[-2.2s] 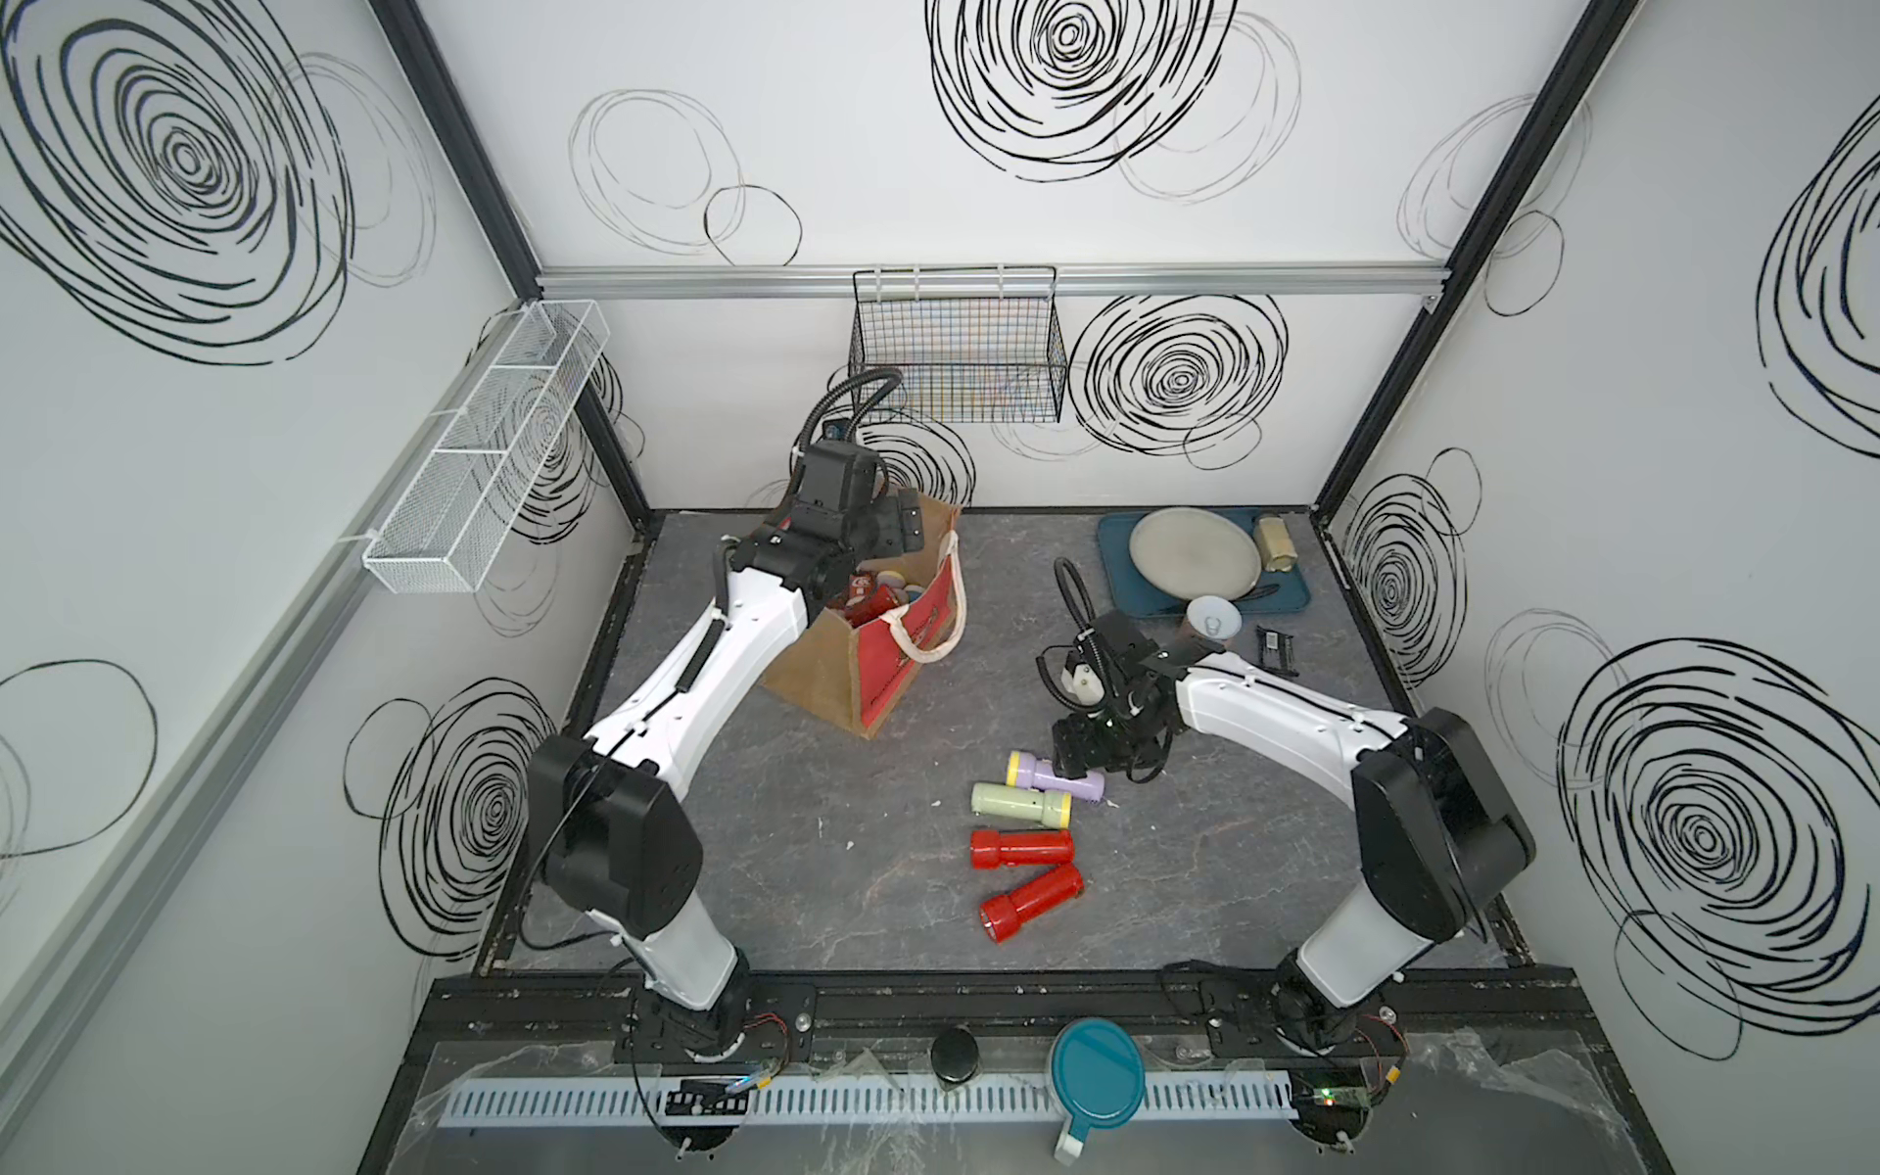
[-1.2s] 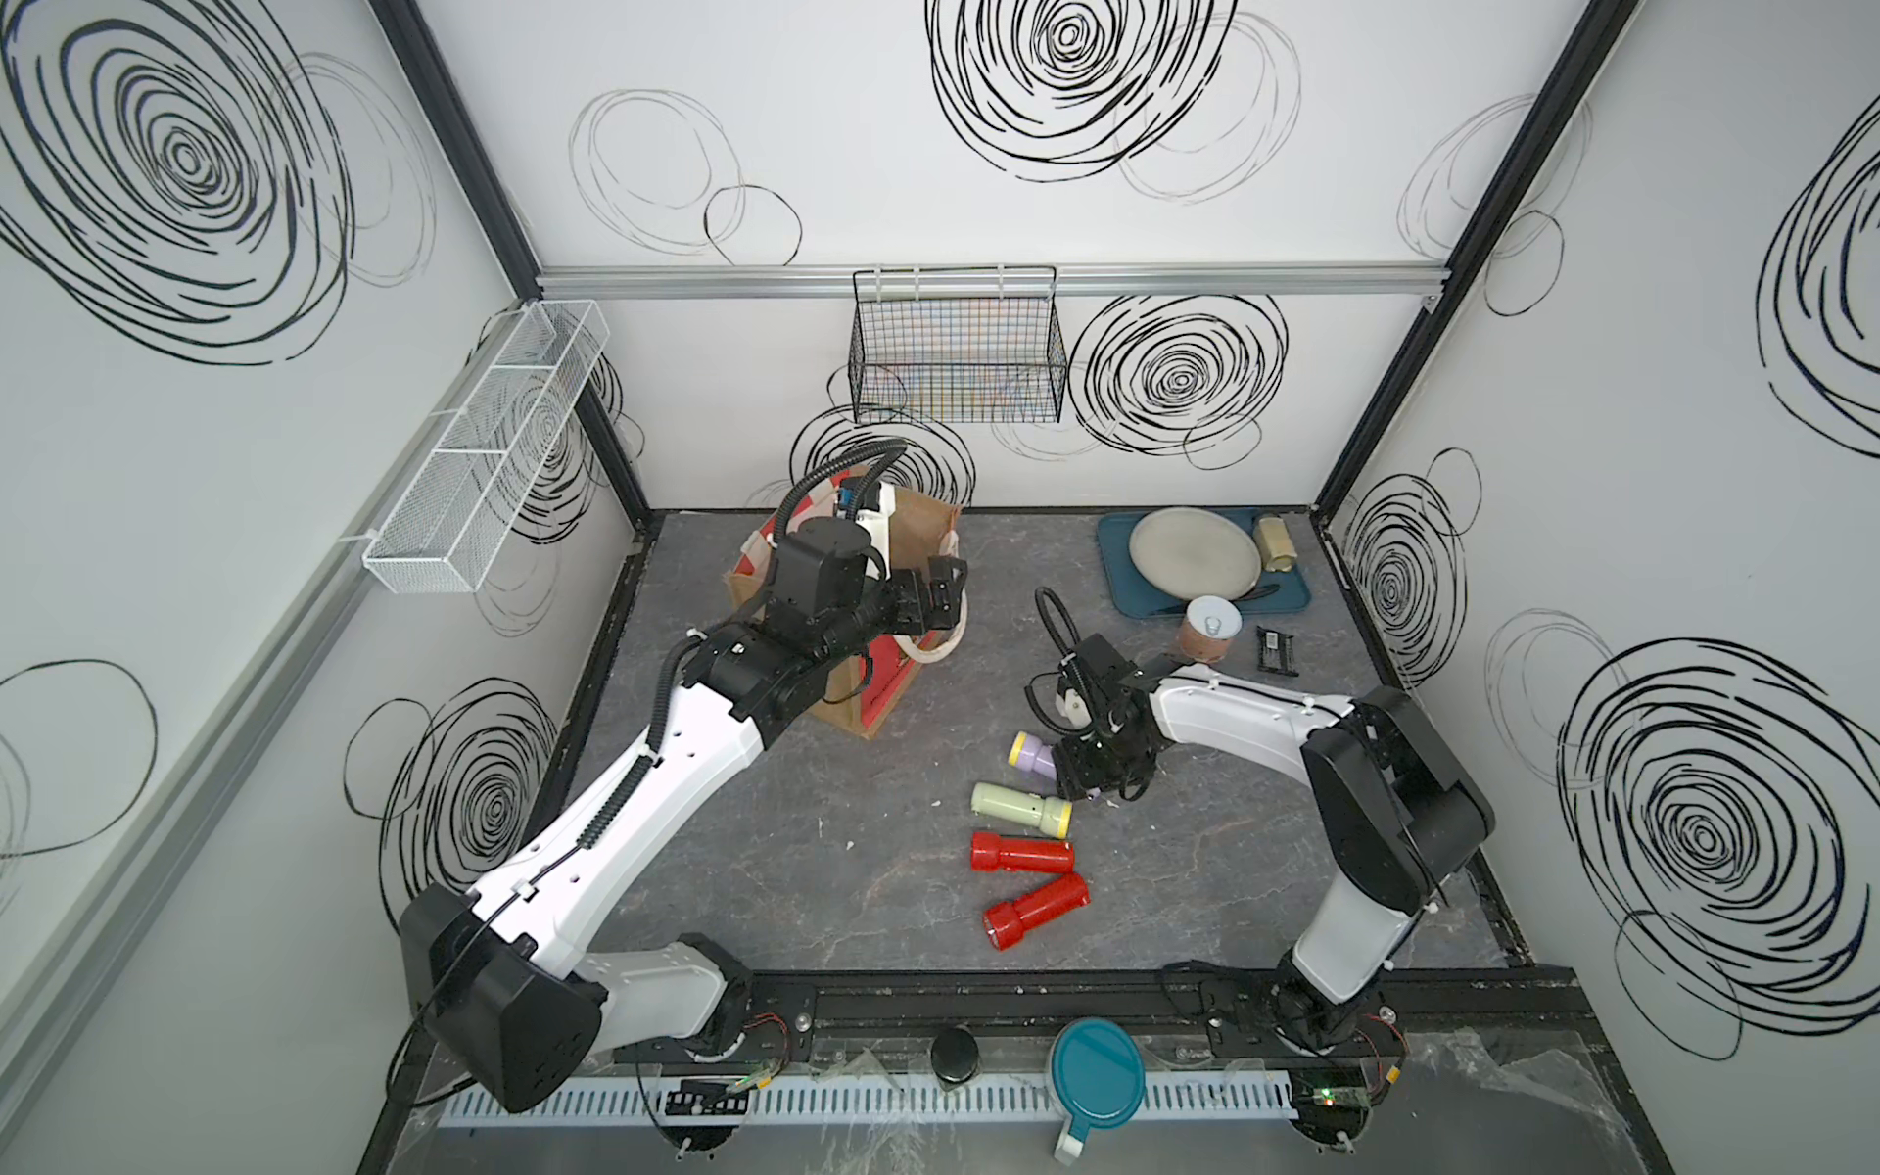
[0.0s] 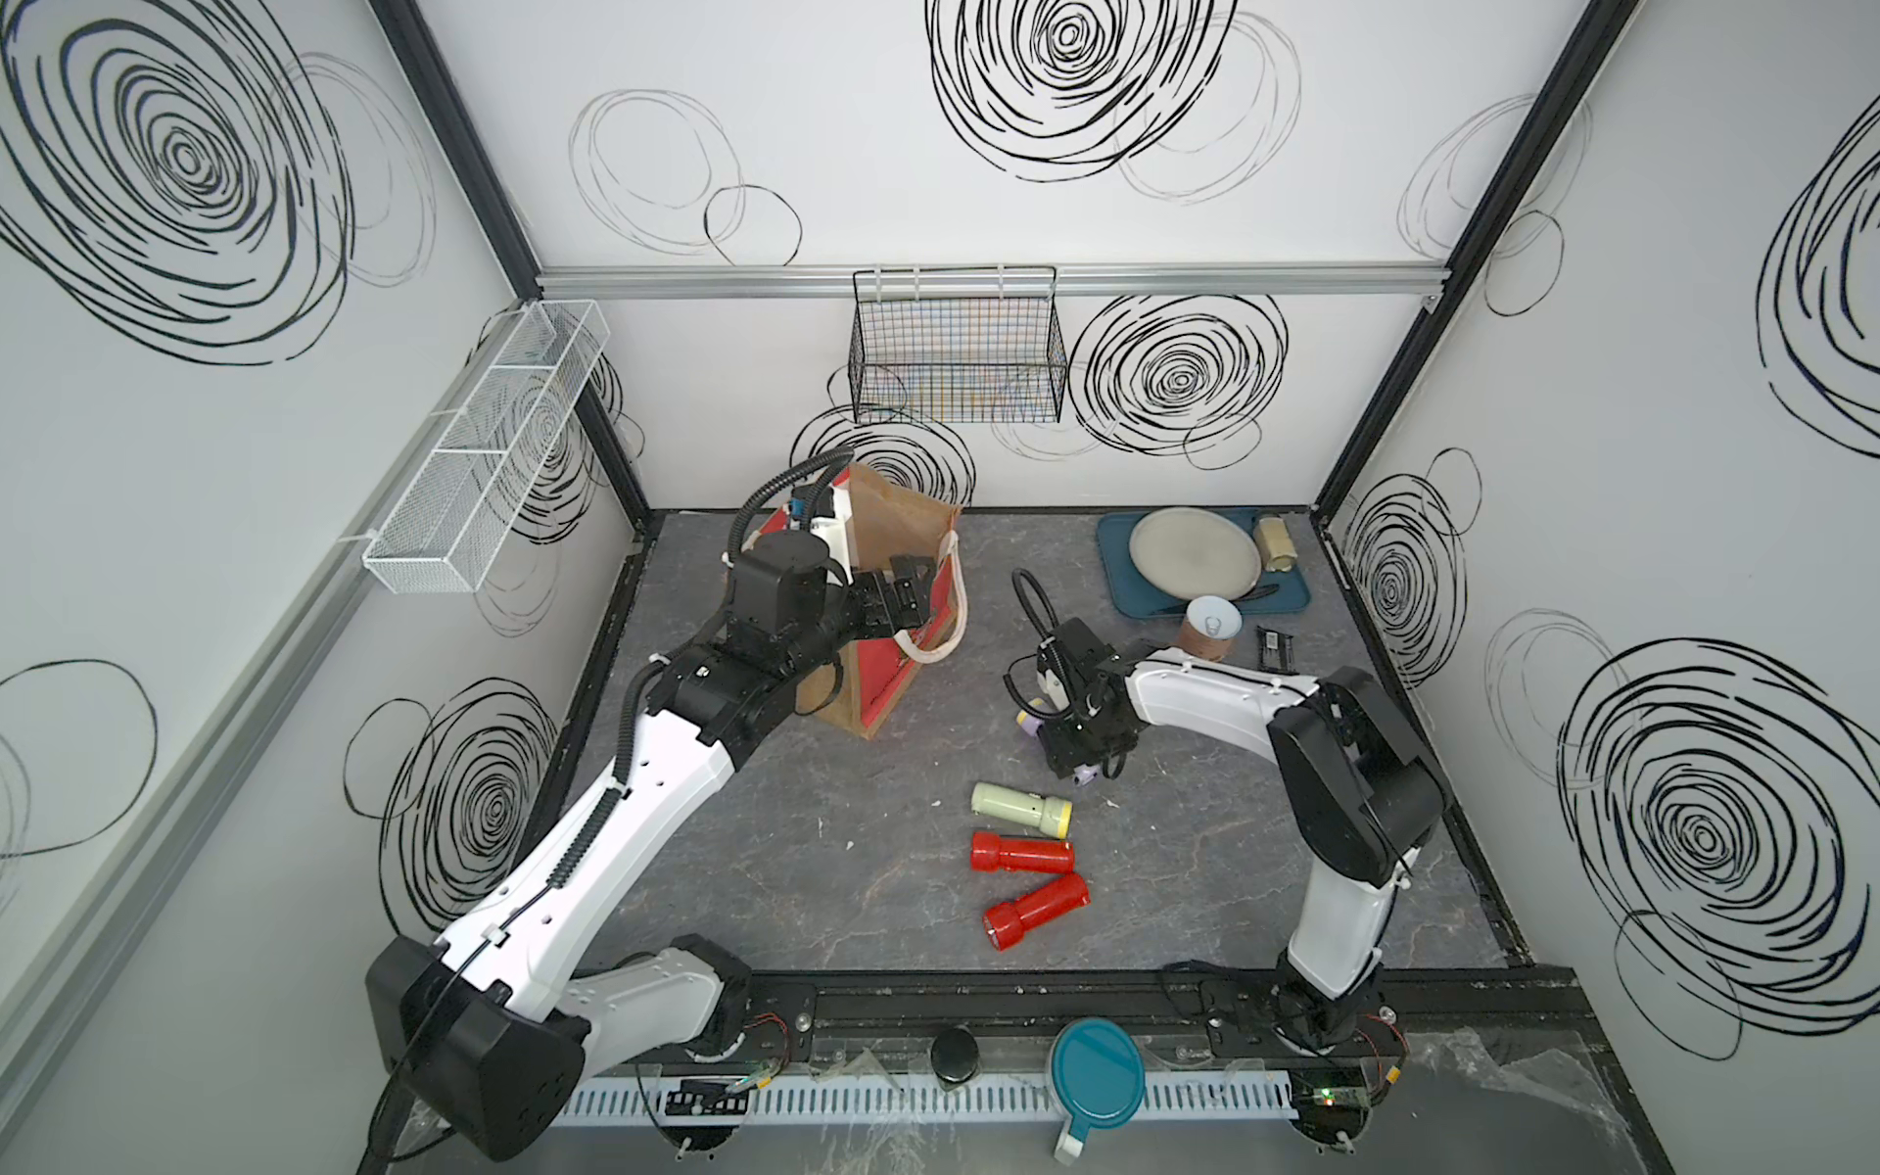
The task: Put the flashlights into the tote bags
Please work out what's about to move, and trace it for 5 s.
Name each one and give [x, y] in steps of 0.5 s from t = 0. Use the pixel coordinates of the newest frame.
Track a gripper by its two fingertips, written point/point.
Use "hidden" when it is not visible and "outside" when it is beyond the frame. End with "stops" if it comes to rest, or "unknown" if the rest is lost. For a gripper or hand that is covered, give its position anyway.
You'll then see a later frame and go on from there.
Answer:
purple flashlight: [1057, 743] [1054, 696] [1050, 649] [1046, 602] [1040, 603] [985, 567] [889, 527] [867, 546] [857, 573] [840, 582] [840, 582]
left gripper: [925, 614]/[934, 567] [967, 622]/[975, 577] [1010, 630]/[1016, 587] [1052, 637]/[1057, 596] [1052, 616]/[1056, 583] [996, 570]/[1001, 539] [893, 534]/[909, 509] [871, 545]/[895, 521] [862, 561]/[893, 535] [865, 542]/[889, 513] [882, 592]/[894, 555]
right gripper: [1052, 758]/[1072, 737] [1049, 720]/[1064, 695] [1046, 681]/[1057, 653] [1043, 643]/[1049, 611] [1033, 650]/[1044, 612] [1042, 657]/[1018, 607] [1044, 673]/[1006, 624] [1040, 700]/[1005, 659] [1038, 729]/[1002, 695] [1029, 773]/[1001, 750] [1012, 799]/[1009, 774]

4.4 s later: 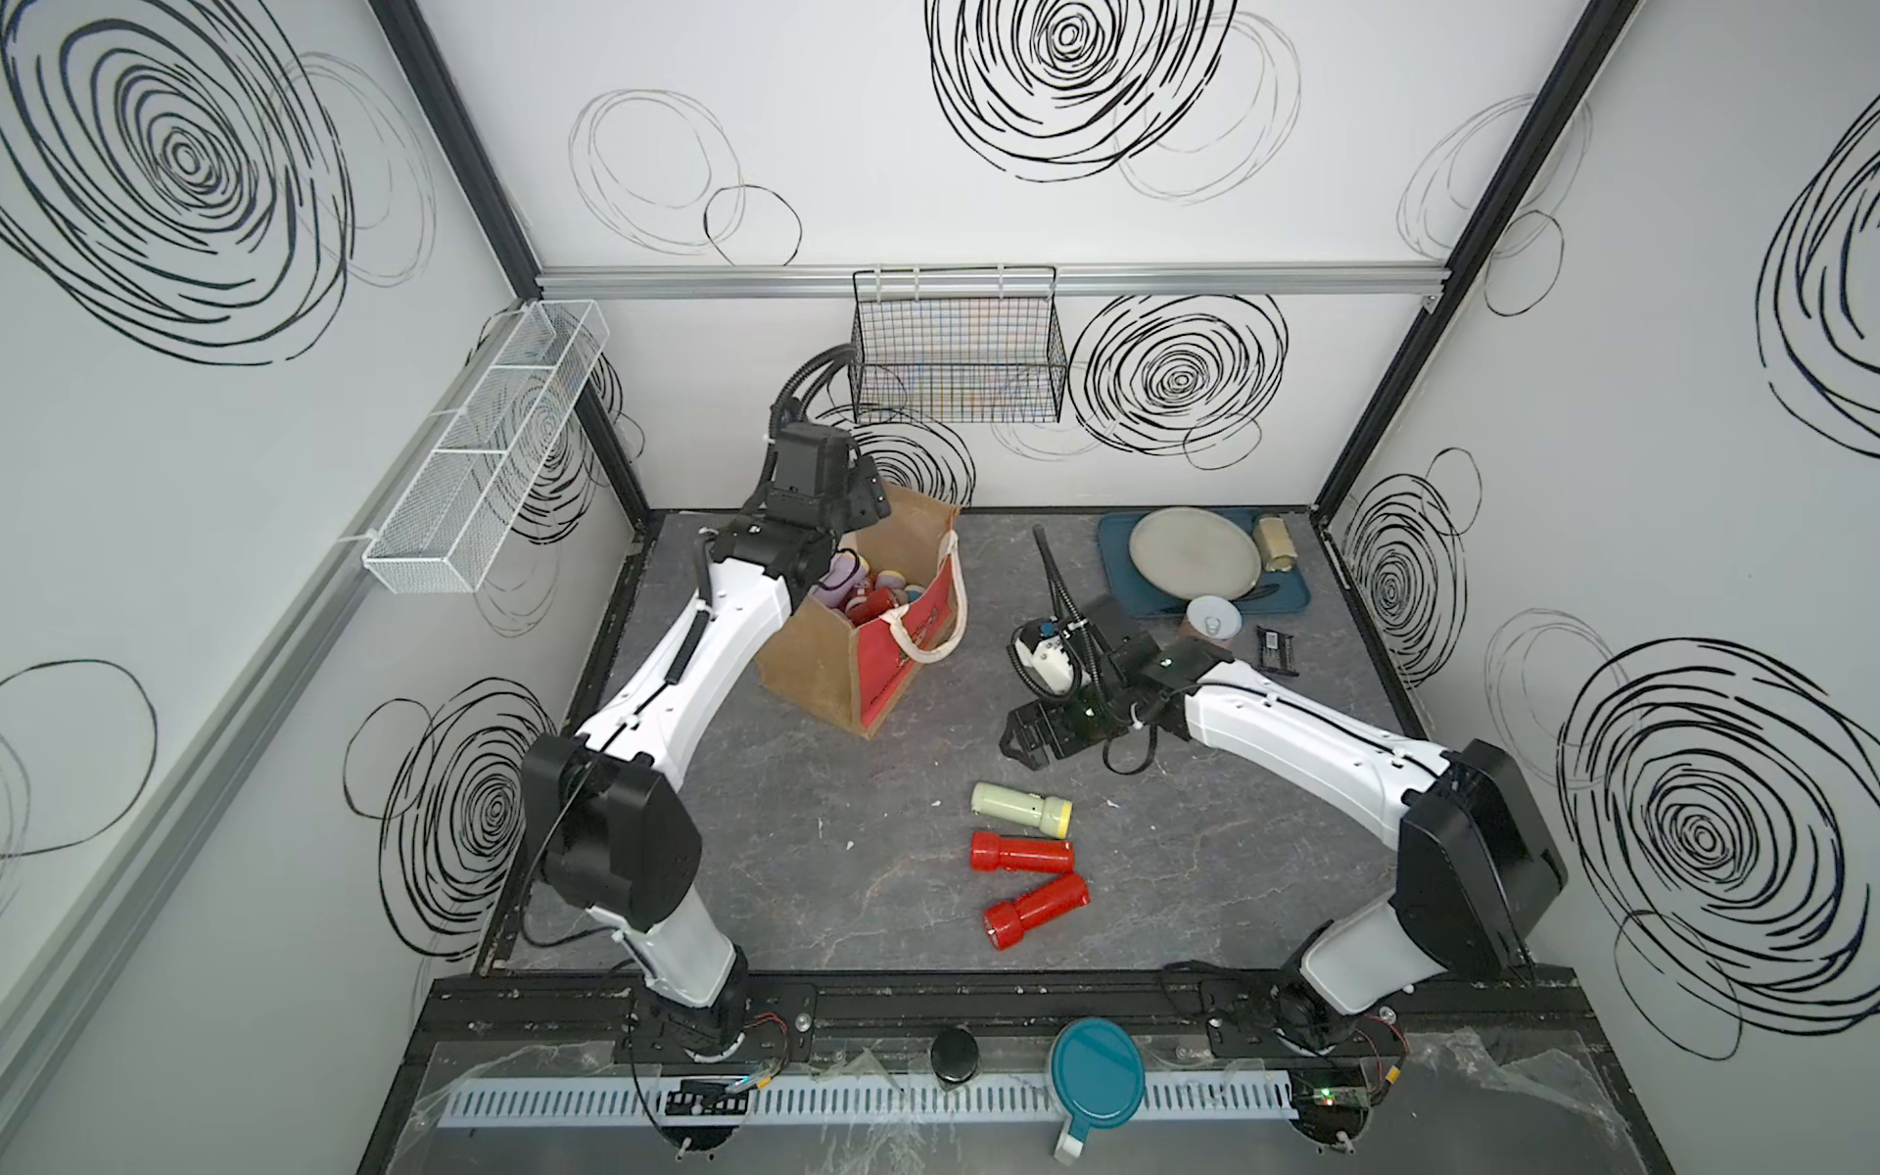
pale green flashlight: [1022, 808] [1024, 808] [1025, 808] [1042, 789] [1077, 679] [1069, 597] [1056, 587] [1052, 585] [1050, 585] hidden hidden
left gripper: [861, 529]/[887, 502] [878, 579]/[893, 544] [895, 628]/[898, 585] [901, 629]/[904, 585] [963, 641]/[977, 597] [1035, 658]/[1060, 617] [1054, 647]/[1074, 615] [1054, 636]/[1065, 611] [1053, 634]/[1062, 611] [1018, 627]/[1030, 605] [955, 614]/[972, 595]
right gripper: [1034, 767]/[999, 743] [1017, 792]/[1007, 767] [1000, 818]/[1016, 792] [1021, 789]/[1044, 768] [1067, 682]/[1072, 661] [1072, 610]/[1052, 580] [1060, 602]/[1038, 569] [1056, 603]/[1033, 566] [1053, 615]/[1030, 563] [1049, 646]/[1021, 586] [1045, 684]/[1009, 632]

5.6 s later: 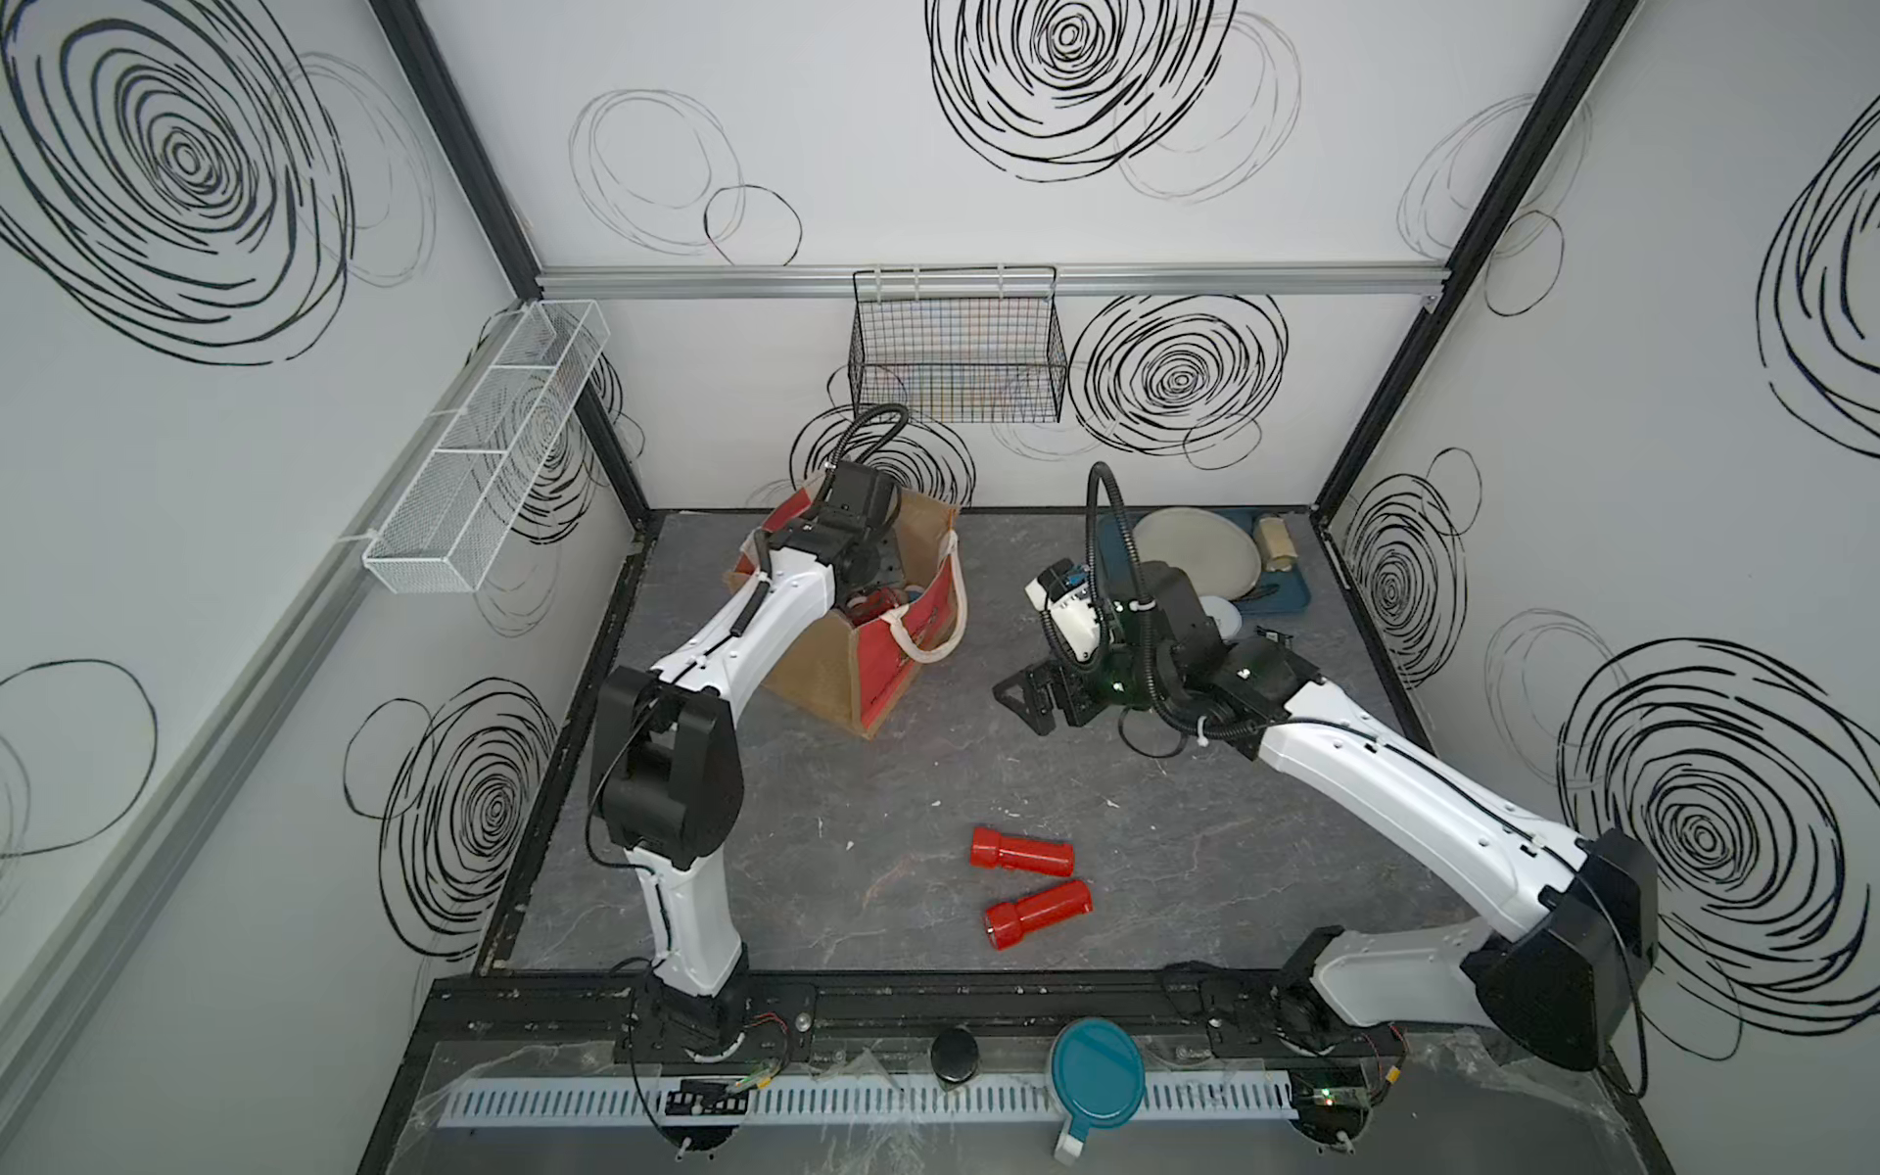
red flashlight: [1019, 852] [1019, 852] [1019, 852] [1019, 852] [1023, 848] [1040, 802] [1066, 694] [1071, 595] [1063, 572] [1041, 564] [998, 546]
left gripper: [875, 596]/[899, 582] [870, 595]/[901, 575] [882, 572]/[904, 540] [897, 613]/[901, 569] [895, 647]/[895, 602] [900, 643]/[901, 597] [941, 645]/[957, 597] [1011, 664]/[1041, 620] [1049, 653]/[1076, 618] [1040, 625]/[1058, 597] [1001, 603]/[1021, 573]
right gripper: [1040, 731]/[993, 690] [1038, 808]/[991, 776] [1026, 851]/[990, 825] [1012, 871]/[986, 846] [1006, 869]/[994, 839] [1026, 816]/[1018, 784] [1060, 701]/[1042, 671] [1070, 601]/[1045, 571] [1063, 578]/[1039, 548] [1064, 583]/[1034, 549] [1071, 593]/[1029, 547]

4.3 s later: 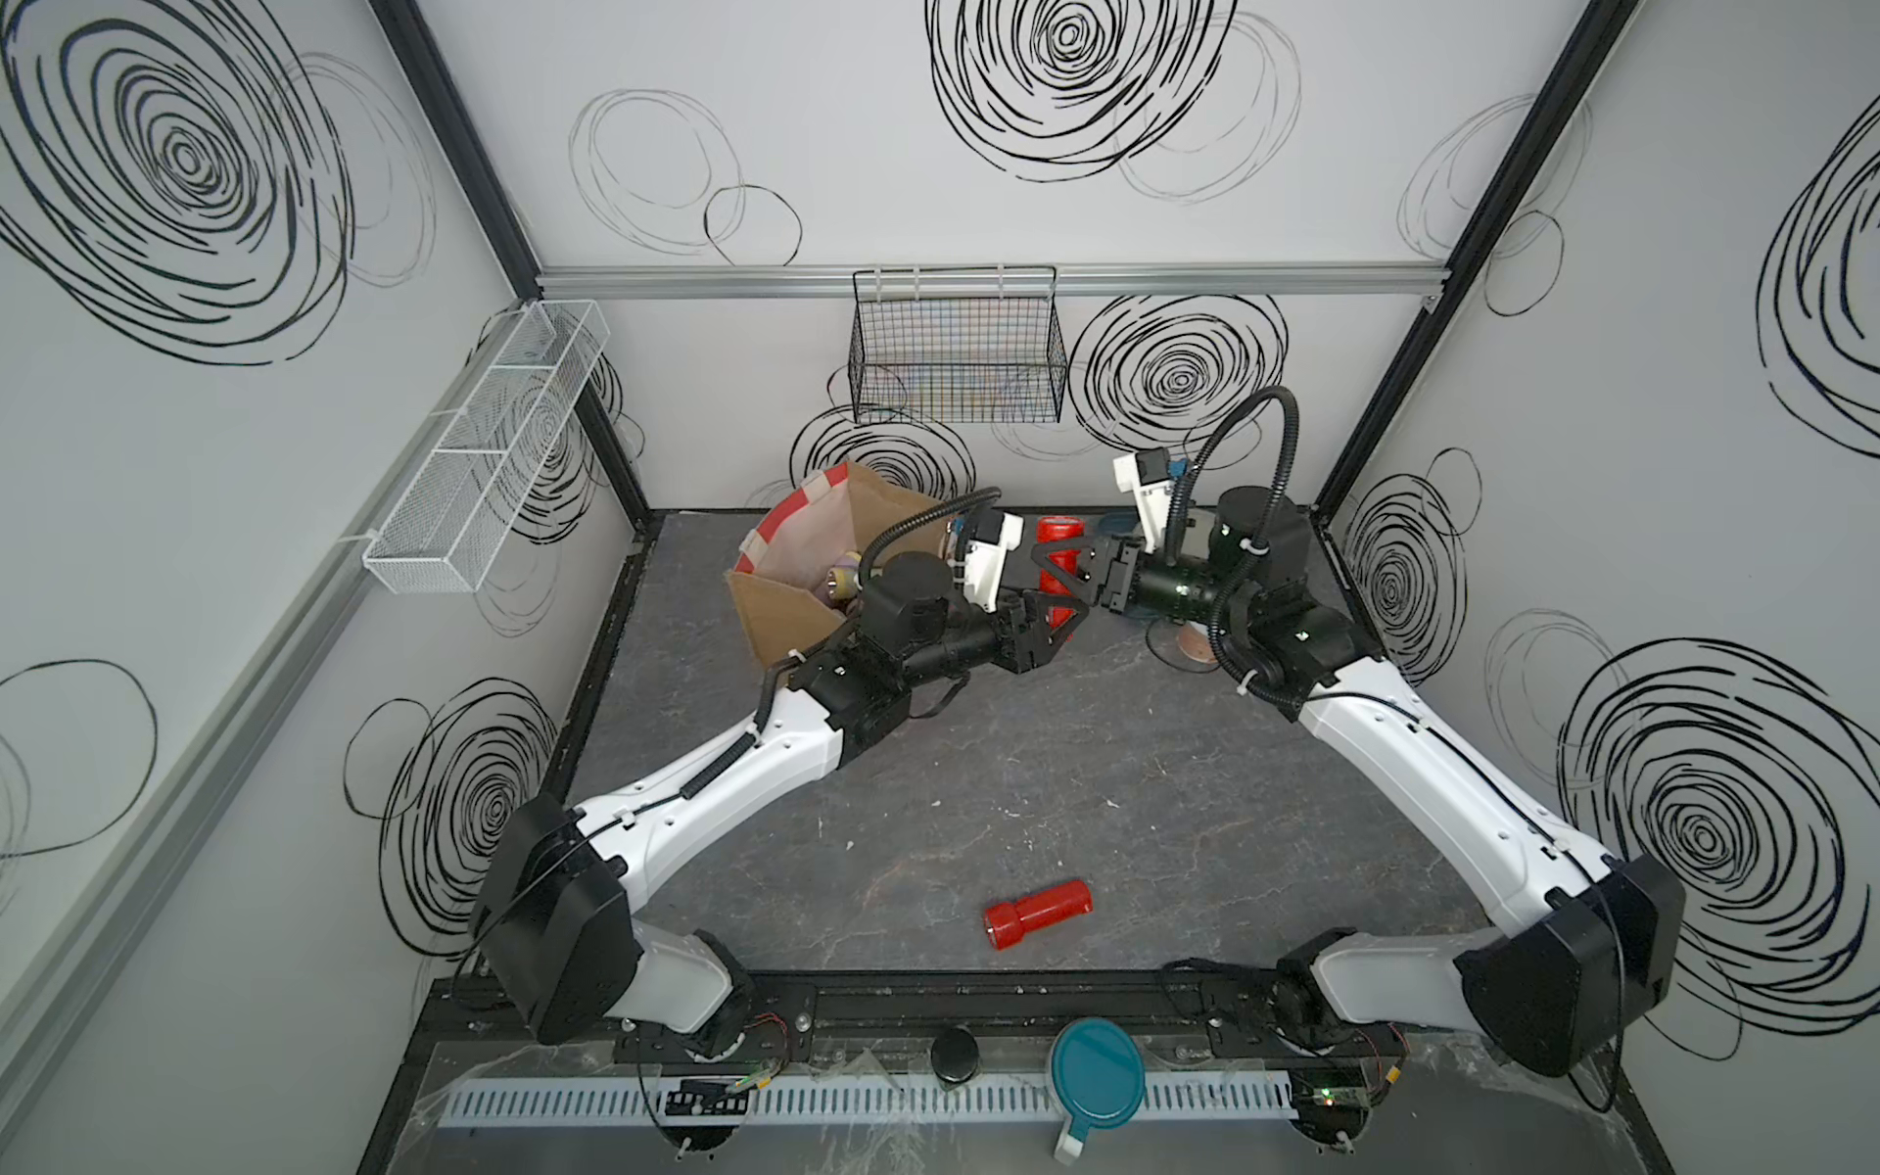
red flashlight: [1061, 573] [1018, 554] [975, 536] [893, 482] hidden hidden [866, 602] hidden [869, 605] stops
left gripper: [1057, 634]/[1075, 608] [1019, 613]/[1038, 584] [981, 592]/[1001, 560] [892, 557]/[915, 536] [879, 604]/[907, 589] [882, 606]/[912, 591] [891, 599]/[922, 575] [947, 630]/[968, 582] [1025, 866]/[1067, 815] [1061, 935]/[1106, 891] [1054, 956]/[1100, 917]
right gripper: [1061, 579]/[1037, 549] [1068, 589]/[1031, 548] [1075, 599]/[1026, 546] [1075, 628]/[1029, 583] [1068, 651]/[1030, 612] [1069, 658]/[1030, 622] [1081, 672]/[1043, 635] [1108, 691]/[1074, 660] [1157, 705]/[1127, 674] [1177, 740]/[1146, 700] [1188, 752]/[1160, 712]

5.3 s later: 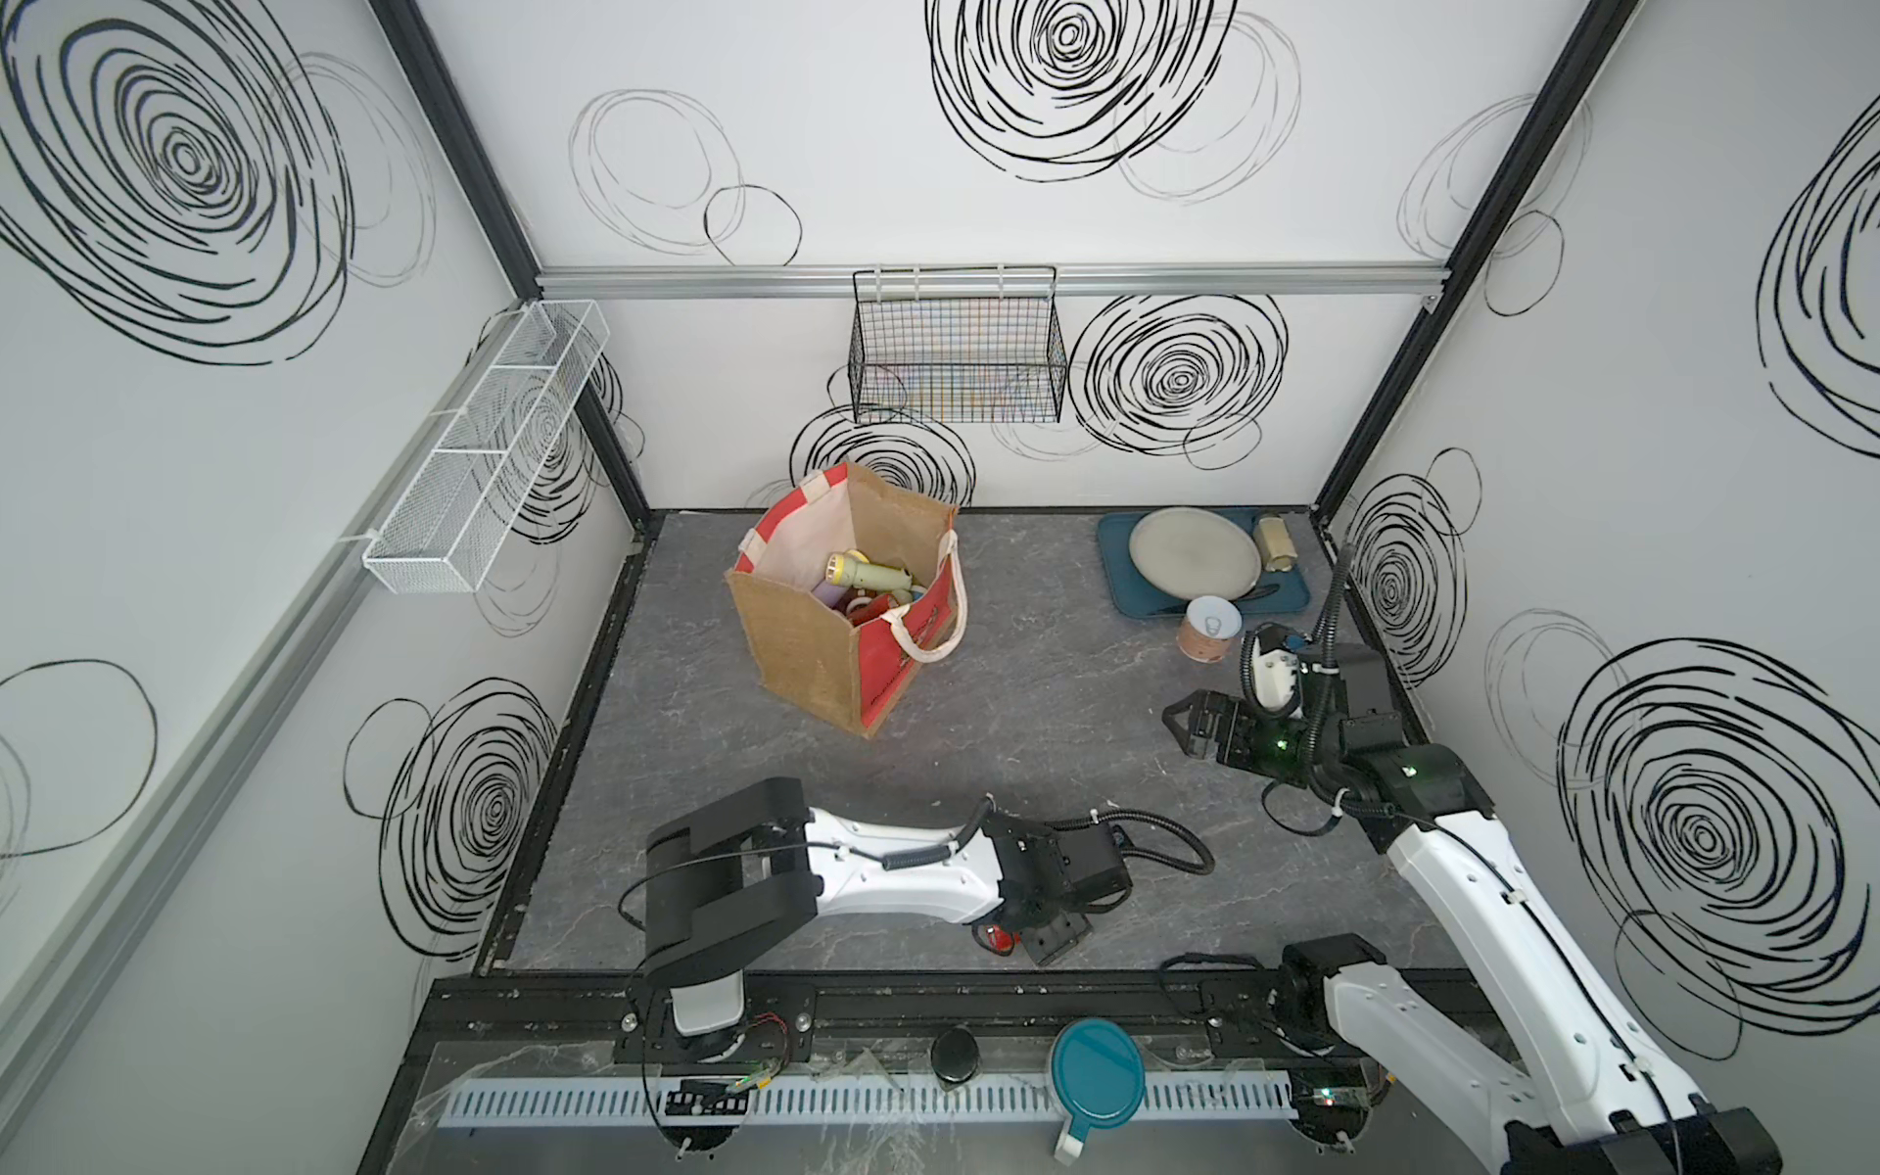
red flashlight: [1034, 916] [1043, 903] [1052, 890] [1014, 684] [944, 565] [878, 543] [877, 580] [873, 584] stops
left gripper: [1043, 961]/[1087, 925] [1047, 941]/[1084, 909] [1052, 922]/[1081, 893] [1014, 719]/[1039, 698] [944, 593]/[968, 578] [878, 559]/[902, 548] [878, 588]/[906, 575] [878, 589]/[912, 572] [878, 584]/[916, 563] [837, 603]/[866, 575] [734, 711]/[778, 680]
right gripper: [1190, 752]/[1163, 714] [1191, 749]/[1163, 711] [1193, 746]/[1163, 708] [1170, 710]/[1132, 655] [1143, 684]/[1096, 622] [1127, 672]/[1077, 610] [1122, 669]/[1076, 607] [1124, 666]/[1079, 604] [1131, 658]/[1094, 595] [1161, 657]/[1141, 589] [1194, 694]/[1182, 628]

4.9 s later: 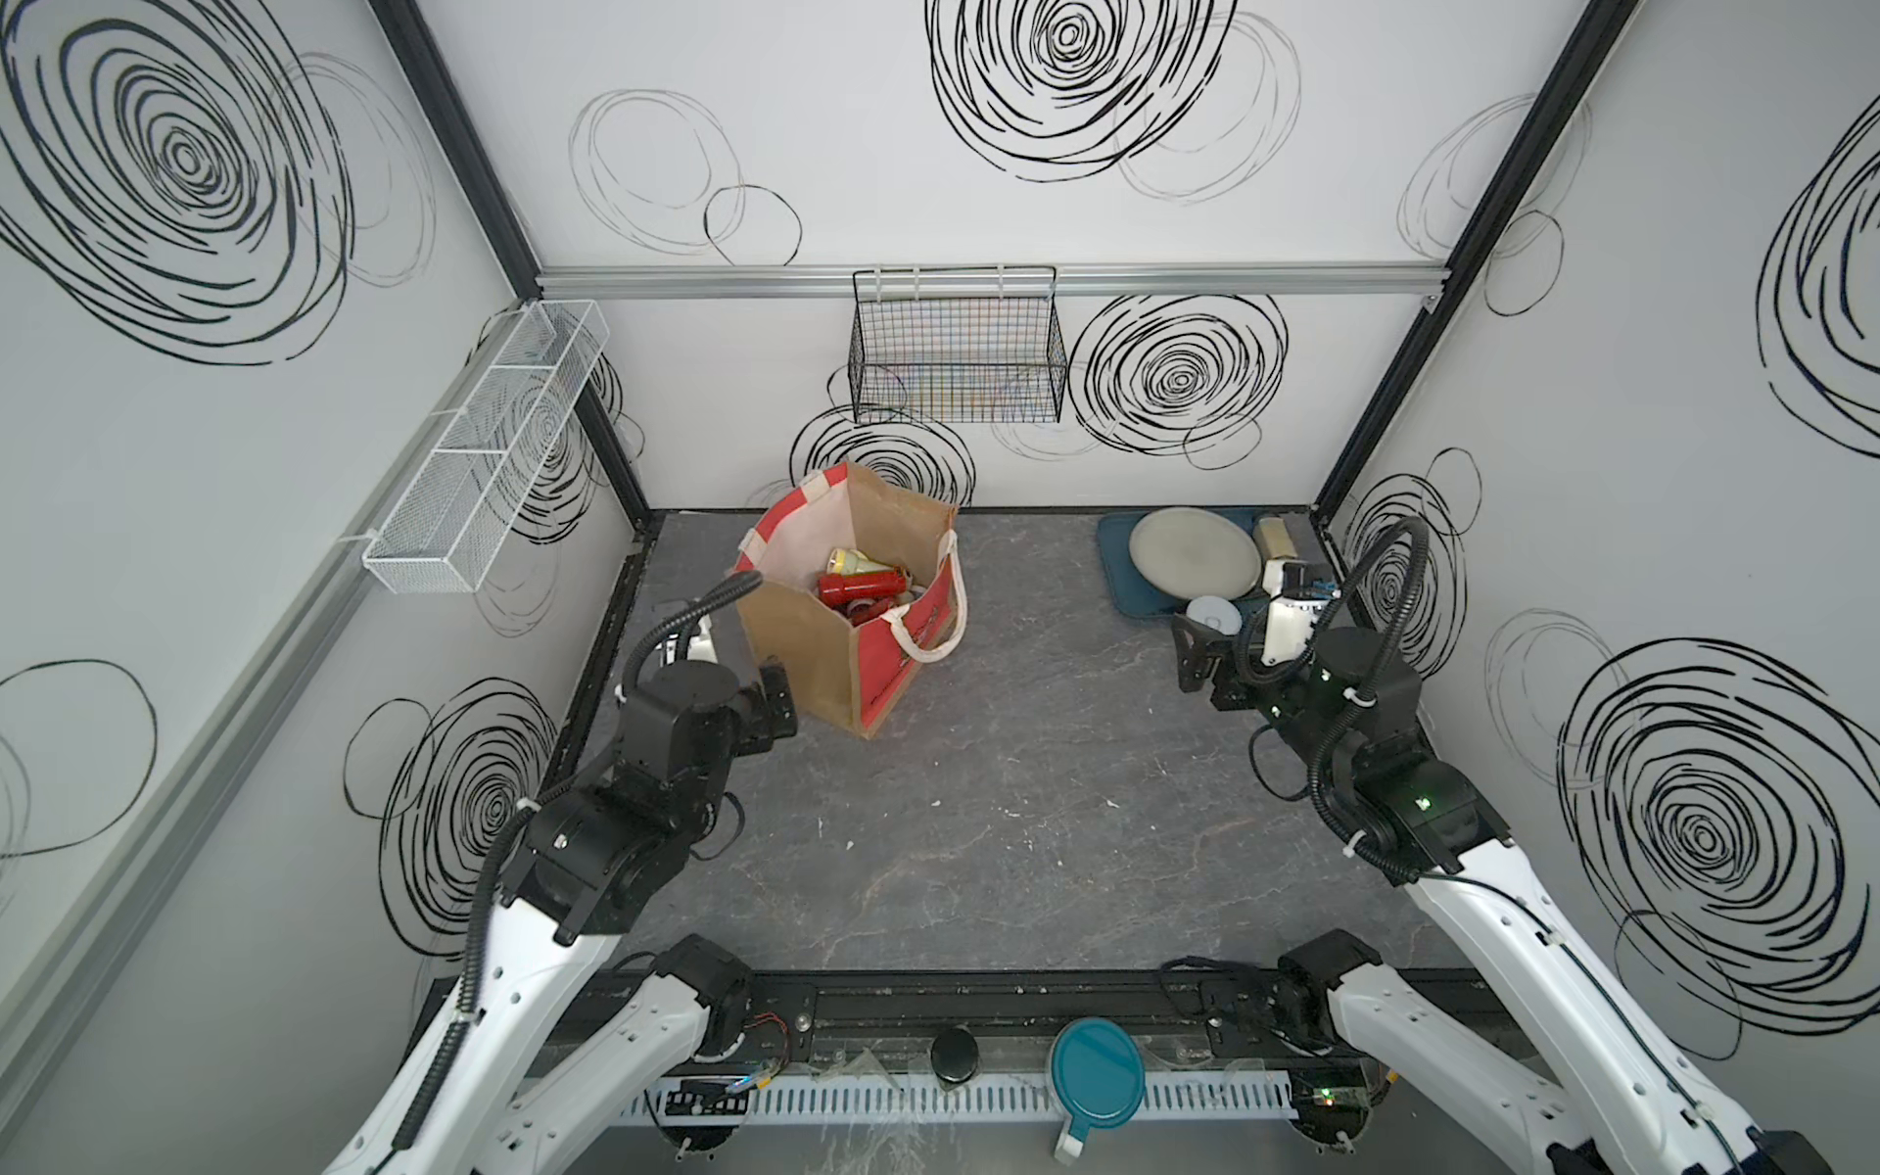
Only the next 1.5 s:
left gripper: [752, 699]/[781, 667] [661, 760]/[767, 730] [648, 766]/[759, 736] [659, 738]/[762, 711]
right gripper: [1187, 687]/[1172, 620] [1221, 722]/[1223, 661] [1226, 752]/[1236, 698] [1216, 748]/[1234, 691]

